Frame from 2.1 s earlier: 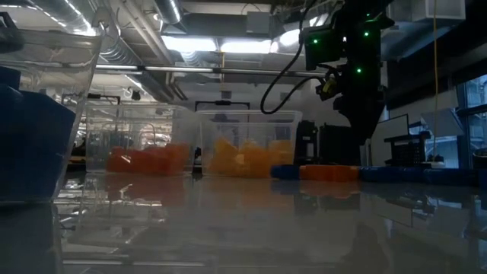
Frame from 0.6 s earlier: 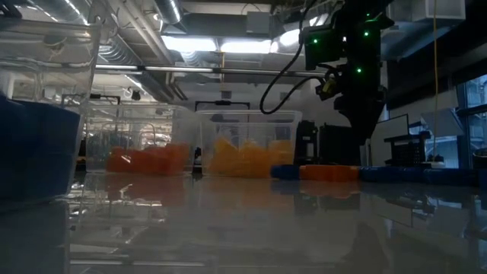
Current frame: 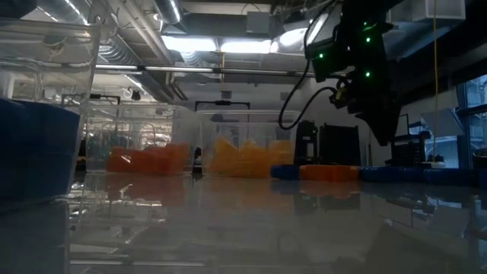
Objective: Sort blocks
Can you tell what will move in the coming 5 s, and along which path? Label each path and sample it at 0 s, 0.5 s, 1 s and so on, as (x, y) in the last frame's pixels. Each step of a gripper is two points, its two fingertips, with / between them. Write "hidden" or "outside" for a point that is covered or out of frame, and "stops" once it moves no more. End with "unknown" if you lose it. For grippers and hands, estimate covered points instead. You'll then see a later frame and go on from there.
blue block: (380, 174) (380, 174) (380, 174) (380, 174) (379, 174) (375, 173) (366, 169) (358, 164) hidden hidden hidden
robot's right gripper: (384, 145)/(391, 138) (370, 159)/(384, 153) (373, 158)/(382, 152) (376, 157)/(372, 150) (388, 174)/(378, 166) (397, 183)/(384, 175) (392, 185)/(387, 182) (359, 175)/(354, 175) (225, 7)/(225, 17) outside outside

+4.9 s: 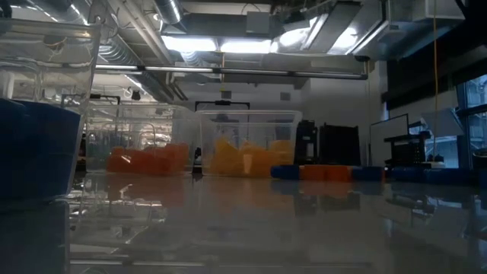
orange block: (336, 174) (336, 174) (336, 174) (336, 174) (336, 174) (336, 174) (341, 174) (345, 174) (355, 174) (361, 174) (357, 174)
robot's right gripper: outside outside outside (168, 36)/(156, 43) (299, 129)/(298, 120) (331, 160)/(334, 150) (327, 167)/(331, 156) (352, 178)/(353, 164) (365, 179)/(364, 165) (376, 174)/(373, 159) (378, 173)/(374, 157)

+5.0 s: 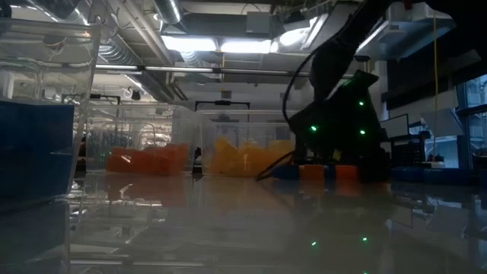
orange block: (357, 174) (339, 173) (332, 171) (334, 167) (332, 158) (293, 125) (223, 61) (178, 39) (164, 68) (162, 104) (159, 133)
robot's right gripper: (378, 173)/(374, 157) (377, 173)/(373, 157) (369, 174)/(368, 171) (374, 167)/(374, 167) (370, 155)/(370, 155) (276, 136)/(276, 136) (189, 49)/(189, 49) (175, 58)/(175, 58) (163, 65)/(166, 65) (181, 80)/(189, 80) (181, 99)/(188, 99)

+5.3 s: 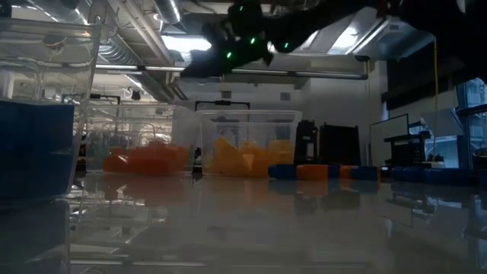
blue block: (485, 180) (485, 180) (485, 180) (485, 180) (485, 180) (485, 180) (485, 180) (485, 180) (458, 180) (414, 181) (370, 182)
robot's left gripper: outside (142, 19)/(136, 2) (175, 24)/(166, 5) (175, 31)/(167, 13) stops
robot's right gripper: (181, 74)/(187, 74) (250, 66)/(248, 67) (369, 78)/(354, 79) outside/(465, 122) outside outside outside/(480, 150) outside outside (456, 172)/(455, 172) (368, 165)/(367, 165)

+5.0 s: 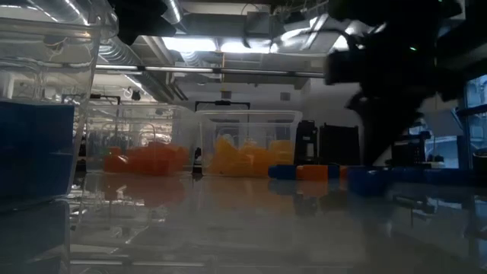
robot's left gripper: (175, 32)/(167, 13) (181, 18)/outside (227, 31)/(223, 3) (320, 94)/(328, 81) (343, 160)/(355, 159) (346, 175)/(363, 174) (354, 170)/(372, 167) (361, 190)/(382, 189) (361, 192)/(374, 192) (347, 152)/(355, 149) (248, 77)/(248, 72)
robot's right gripper: (368, 165)/(367, 165) (304, 150)/(304, 150) (303, 90)/(303, 90) (324, 64)/(324, 64) (335, 72)/(335, 72) (337, 73)/(337, 73) (337, 73)/(336, 73) (337, 74)/(337, 73) (338, 74)/(337, 74) (351, 76)/(350, 76) (389, 48)/(389, 48)

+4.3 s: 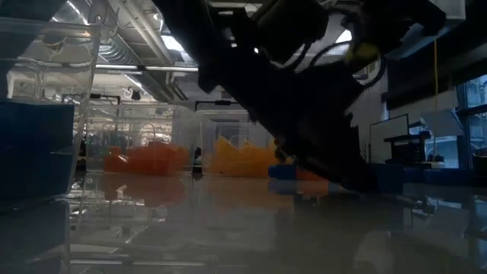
robot's left gripper: (360, 184)/(370, 183) (296, 107)/(299, 102) (167, 5)/outside outside outside outside outside outside stops
robot's right gripper: (342, 76)/(342, 76) (362, 50)/(362, 50) (418, 53)/(417, 53) (421, 77)/(421, 77) (421, 79)/(420, 80) outside outside outside outside outside outside

